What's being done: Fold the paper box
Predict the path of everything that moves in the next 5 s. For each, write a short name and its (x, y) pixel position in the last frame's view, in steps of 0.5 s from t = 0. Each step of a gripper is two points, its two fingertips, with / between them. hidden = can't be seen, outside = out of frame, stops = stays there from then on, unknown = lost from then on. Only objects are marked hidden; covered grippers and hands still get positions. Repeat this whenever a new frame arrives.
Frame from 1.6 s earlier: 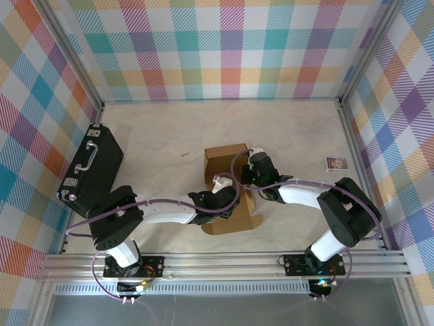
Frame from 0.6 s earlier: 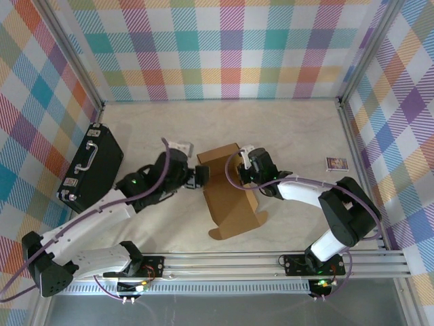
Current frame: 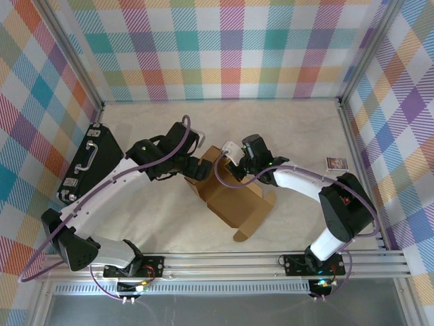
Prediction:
brown cardboard box: (230, 194) (230, 196) (229, 199) (229, 199) (224, 197) (223, 196) stops
robot's left gripper: (181, 158)/(205, 168) (184, 170)/(206, 177) (191, 172)/(210, 176) (193, 176)/(207, 179) (190, 176)/(201, 178) (186, 176)/(197, 179) stops
robot's right gripper: (227, 165)/(227, 164) (225, 167)/(225, 166) (222, 171)/(222, 171) (217, 172)/(218, 167) (221, 170)/(227, 160) (246, 181)/(256, 178) (258, 191)/(267, 194) (253, 177)/(259, 180) (250, 182)/(255, 185) (249, 187)/(256, 190) (252, 191)/(256, 191)

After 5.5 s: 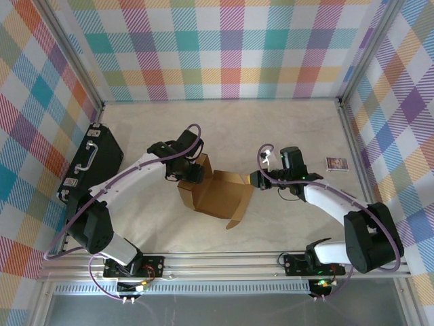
robot's right gripper: (248, 179)/(250, 178) (239, 176)/(242, 176) (233, 173)/(238, 172) (234, 169)/(240, 168) (223, 185)/(227, 183) (224, 187)/(226, 186) (223, 185)/(225, 186) (225, 185)/(228, 186) (222, 186)/(224, 187) (221, 186)/(224, 187) (223, 185)/(229, 185)

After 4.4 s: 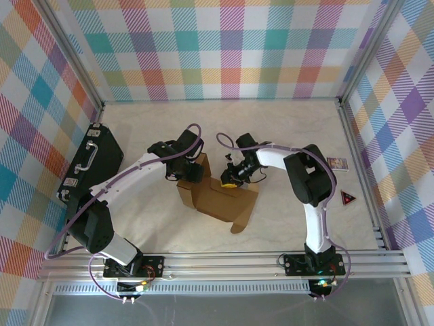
robot's right gripper: (221, 186)/(224, 187) (221, 182)/(227, 182) (208, 225)/(212, 222) (210, 227)/(214, 224) (212, 210)/(216, 209) (214, 204)/(219, 203) (214, 204)/(219, 203) (226, 180)/(233, 180) (231, 168)/(238, 168) (233, 172)/(241, 172) (253, 176)/(262, 177)

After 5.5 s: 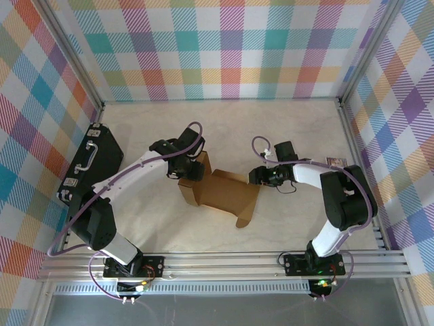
robot's right gripper: (249, 181)/(257, 182) (247, 182)/(255, 184) (243, 179)/(249, 182) (238, 169)/(242, 173) (234, 158)/(237, 162) (252, 170)/(260, 174) (252, 194)/(259, 199) (249, 198)/(257, 203) (244, 199)/(251, 204) (241, 192)/(247, 198) (242, 196)/(245, 198)

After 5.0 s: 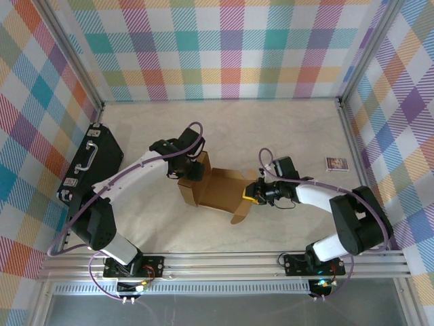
brown cardboard box: (217, 187) (214, 184) (211, 181) (213, 184) (215, 188) stops
robot's left gripper: (187, 171)/(198, 174) (187, 171)/(198, 174) (187, 172)/(198, 175) (187, 172)/(198, 175) (188, 172)/(199, 175) (184, 174)/(200, 178) (180, 171)/(198, 176) (193, 200)/(203, 207) (210, 223)/(215, 227) (216, 213)/(221, 216) (216, 209)/(219, 211)
robot's right gripper: (243, 196)/(245, 198) (238, 188)/(240, 190) (229, 180)/(231, 182) (229, 182)/(233, 185) (236, 198)/(243, 200) (238, 199)/(239, 200) stops

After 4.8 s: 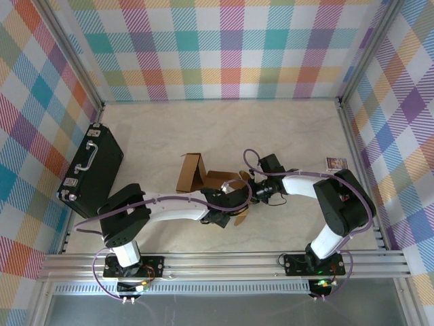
brown cardboard box: (214, 190) (214, 189) (215, 188) (215, 189) (215, 189) (213, 186) (211, 182) (209, 178) (207, 177) (205, 175) (205, 171)
robot's left gripper: (215, 210)/(218, 212) (217, 208)/(220, 210) (218, 208)/(223, 211) (203, 184)/(217, 191) (170, 172)/(189, 174) (181, 173)/(197, 174) (181, 171)/(196, 172) (181, 174)/(196, 175) (179, 174)/(198, 175) (176, 168)/(193, 167) (179, 166)/(190, 166)
robot's right gripper: (239, 199)/(240, 199) (241, 199)/(241, 199) (241, 199)/(241, 199) (240, 199)/(241, 200) (240, 199)/(240, 199) (239, 197)/(239, 197) (236, 189)/(236, 189) (230, 181)/(231, 181) (229, 181)/(229, 181) (228, 181)/(229, 181) (227, 176)/(228, 176)

